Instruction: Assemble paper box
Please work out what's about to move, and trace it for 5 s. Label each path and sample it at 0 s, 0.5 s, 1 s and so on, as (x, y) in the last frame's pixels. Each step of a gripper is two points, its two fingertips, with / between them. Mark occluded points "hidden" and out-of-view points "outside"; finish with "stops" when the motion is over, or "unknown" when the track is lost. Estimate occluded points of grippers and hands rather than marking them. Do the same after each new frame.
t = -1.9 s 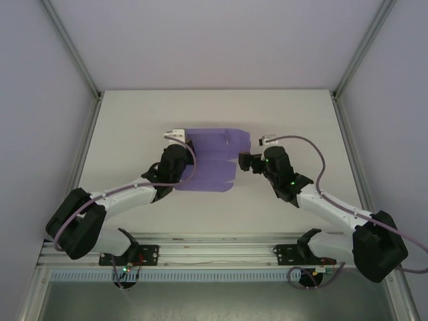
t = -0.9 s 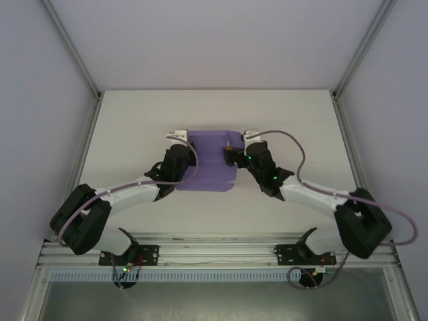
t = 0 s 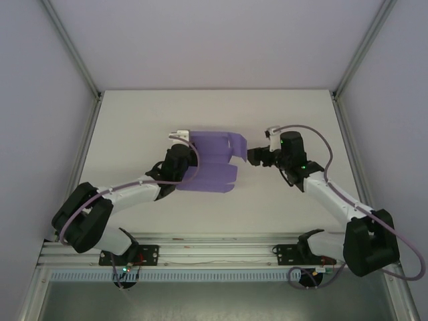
purple paper box: (209, 160) (211, 160) (212, 159) (215, 156) (217, 153) (217, 158) (216, 162) (217, 168) (220, 174) stops
robot's left gripper: (190, 142)/(191, 142) (192, 142)/(193, 143) (193, 143)/(194, 143) (194, 142)/(196, 143) (194, 140)/(196, 141) (196, 140)/(198, 140) (197, 140)/(198, 140) (202, 149)/(204, 149) (210, 153)/(211, 153) stops
robot's right gripper: (247, 154)/(263, 145) (230, 158)/(238, 148) (223, 151)/(229, 145) (226, 144)/(227, 143) (228, 137)/(229, 137) (229, 137)/(230, 136) (221, 140)/(243, 130) (228, 135)/(239, 130) (217, 148)/(219, 146) stops

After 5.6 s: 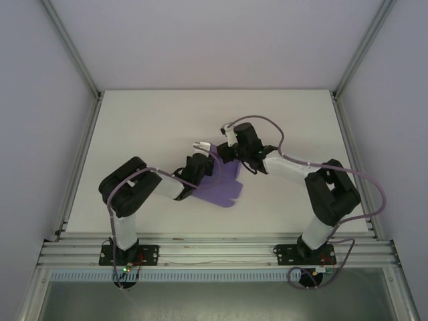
purple paper box: (217, 176) (217, 174) (216, 172) (216, 168) (216, 163) (205, 163) (202, 168) (206, 171) (206, 171) (206, 171) (207, 157)
robot's left gripper: (206, 152)/(207, 152) (200, 149)/(204, 150) (190, 149)/(204, 151) (200, 150)/(206, 151) (201, 148)/(202, 148) (203, 130)/(203, 131) (204, 155)/(204, 156) (218, 148)/(216, 160) (179, 91)/(203, 107) (135, 144)/(159, 137) (128, 149)/(151, 139)
robot's right gripper: (215, 151)/(216, 150) (214, 150)/(216, 149) (214, 151)/(216, 150) (213, 151)/(217, 148) (222, 144)/(244, 136) (263, 139)/(289, 139) (267, 151)/(293, 150) (269, 153)/(295, 152) (251, 152)/(274, 144) (208, 161)/(215, 147) (217, 157)/(218, 155)

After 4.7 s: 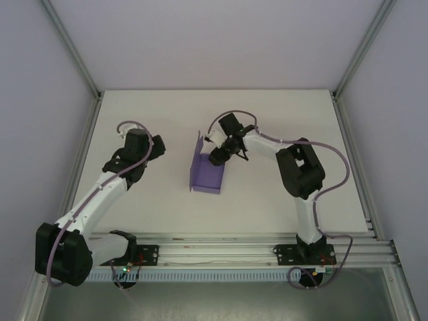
purple paper box: (206, 171) (207, 148) (209, 151) (209, 151) (209, 150) (211, 149) (209, 144) (210, 136) (211, 137) (212, 142) (212, 145)
robot's left gripper: (133, 148)/(156, 140) (128, 147)/(152, 137) (145, 134)/(169, 132) (168, 129)/(187, 143) (182, 133)/(190, 144) (189, 138)/(189, 138) (190, 130)/(190, 130) (192, 122)/(193, 122) (197, 125)/(197, 125) (197, 141)/(201, 141) (184, 143)/(206, 143)
robot's right gripper: (209, 161)/(213, 153) (223, 158)/(223, 157) (220, 164)/(233, 161) (221, 145)/(234, 125) (225, 139)/(227, 129) (226, 137)/(227, 136) (226, 131)/(226, 131) (222, 121)/(222, 121) (224, 127)/(224, 127) (226, 141)/(226, 141) (225, 146)/(225, 146)

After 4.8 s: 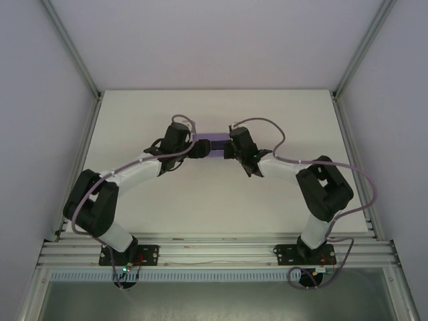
purple paper box: (212, 145) (211, 145) (211, 146) (210, 148) (209, 149) (208, 150) (205, 149) (204, 144) (212, 142) (225, 142) (227, 141)
robot's left gripper: (190, 142)/(208, 144) (175, 132)/(197, 127) (189, 139)/(202, 135) (192, 144)/(202, 142) (194, 144)/(199, 142) (191, 144)/(192, 143) (190, 144)/(192, 143) (188, 143)/(191, 140) (192, 117)/(210, 128) (205, 136)/(214, 159) (210, 133)/(216, 150)
robot's right gripper: (225, 144)/(226, 144) (225, 150)/(225, 150) (224, 151)/(226, 150) (226, 162)/(236, 156) (230, 148)/(250, 144) (222, 143)/(237, 145) (215, 143)/(223, 148) (213, 139)/(217, 142) (228, 126)/(232, 131) (237, 132)/(241, 139) (238, 132)/(241, 141)

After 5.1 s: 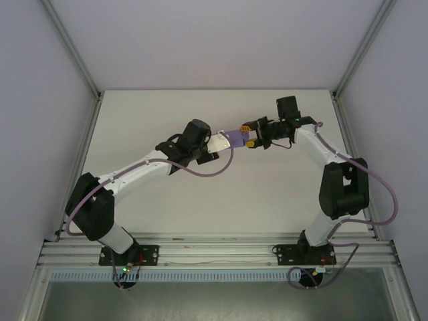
purple paper box: (227, 140) (227, 140) (223, 151) (220, 160) stops
robot's left gripper: (212, 135)/(217, 149) (213, 138)/(215, 149) (209, 149)/(210, 159) (209, 158)/(209, 167) (210, 157)/(210, 166) (210, 157)/(210, 166) (209, 157)/(210, 165) (209, 155)/(211, 164) (212, 146)/(216, 162) (197, 135)/(209, 153) (189, 146)/(200, 154)
robot's right gripper: (238, 132)/(240, 140) (236, 131)/(242, 146) (274, 116)/(297, 124) (243, 151)/(256, 138) (237, 153)/(240, 148) (237, 149)/(237, 149) (234, 151)/(234, 151) (234, 148)/(234, 148) (236, 147)/(236, 147) (235, 151)/(235, 151) (234, 151)/(234, 151)

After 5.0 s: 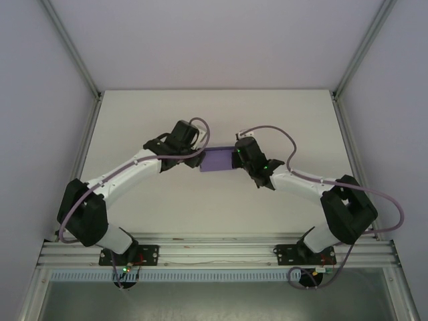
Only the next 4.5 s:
robot's left gripper: (189, 147)/(200, 154) (192, 147)/(199, 151) (199, 146)/(199, 146) (197, 150)/(198, 150) (200, 150)/(200, 150) (200, 152)/(200, 152) (200, 157)/(200, 157) stops
robot's right gripper: (234, 151)/(234, 151) (234, 151)/(234, 151) (234, 151)/(234, 151) (232, 153)/(232, 153) (233, 153)/(233, 153) (233, 153)/(233, 153) (234, 155)/(234, 155) (233, 159)/(242, 155) (234, 146)/(251, 142) (235, 149)/(250, 147)

